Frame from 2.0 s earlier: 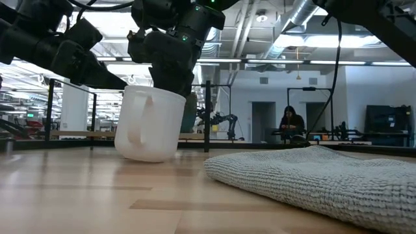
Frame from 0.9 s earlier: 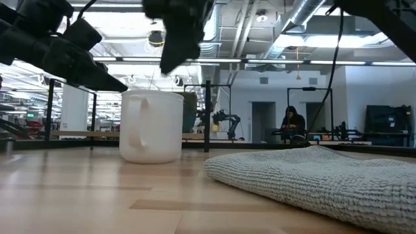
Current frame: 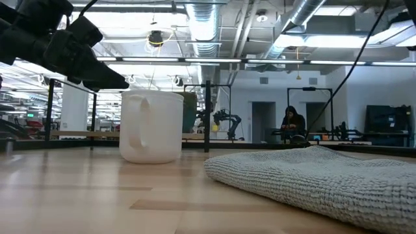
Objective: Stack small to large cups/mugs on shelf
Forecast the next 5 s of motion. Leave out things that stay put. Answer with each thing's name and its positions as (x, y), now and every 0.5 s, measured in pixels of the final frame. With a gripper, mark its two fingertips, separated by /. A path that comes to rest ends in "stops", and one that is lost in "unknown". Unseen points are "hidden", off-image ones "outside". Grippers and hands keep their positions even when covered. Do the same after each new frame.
robot's left gripper: (128, 84)/(123, 80) (127, 84)/(122, 79) (127, 84)/(121, 79) (127, 84)/(122, 78) (127, 84)/(122, 78) (134, 61)/(128, 53) (144, 47)/(139, 38) (159, 54)/(153, 46) (157, 81)/(152, 71) (160, 107)/(154, 100) (156, 115)/(151, 110)
robot's right gripper: outside outside (251, 19)/(252, 23) (296, 22)/(294, 27) (316, 34)/(312, 39) (320, 43)/(316, 47) (319, 47)/(315, 51) (319, 53)/(315, 57) (319, 59)/(315, 63) (320, 67)/(316, 71) (320, 69)/(316, 72)

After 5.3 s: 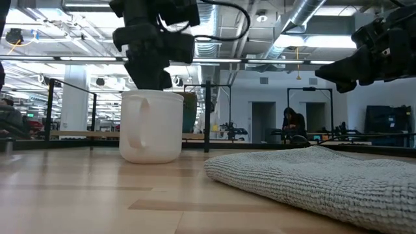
white mug: (151, 127) (133, 124) (120, 117) (125, 72) (108, 53) (100, 77) (104, 99) (107, 112) (107, 115) stops
robot's left gripper: (156, 116)/(153, 113) (148, 135)/(147, 134) (130, 133)/(130, 133) (132, 87)/(132, 87) (112, 57)/(112, 57) (102, 77)/(102, 77) (100, 102)/(100, 102) (106, 115)/(106, 115) stops

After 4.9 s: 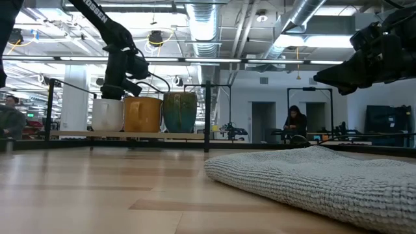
robot's left gripper: (108, 118)/(108, 118) (110, 118)/(109, 118) (108, 117)/(107, 117) (108, 117)/(108, 117) (108, 117)/(107, 118) (106, 116)/(106, 116) (107, 96)/(107, 96) (119, 76)/(120, 73) (109, 91)/(110, 90) (107, 99)/(108, 98) (103, 103)/(104, 103)

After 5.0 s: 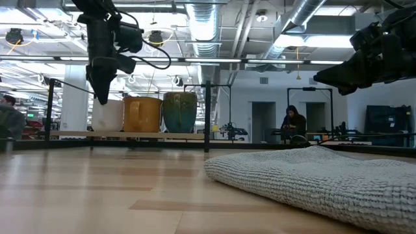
robot's left gripper: (103, 103)/(104, 103) (97, 103)/(98, 102) (114, 50)/(114, 48) (102, 16)/(102, 14) (111, 44)/(110, 41) (115, 70)/(115, 69) (115, 75)/(115, 74) stops
robot's right gripper: (318, 76)/(315, 79) (318, 76)/(315, 79) (317, 67)/(314, 70) (317, 47)/(314, 51) (316, 51)/(313, 53) (317, 53)/(314, 55) (317, 52)/(314, 54) (318, 61)/(315, 63) (320, 70)/(317, 72) (317, 75)/(315, 77) (317, 76)/(315, 77)

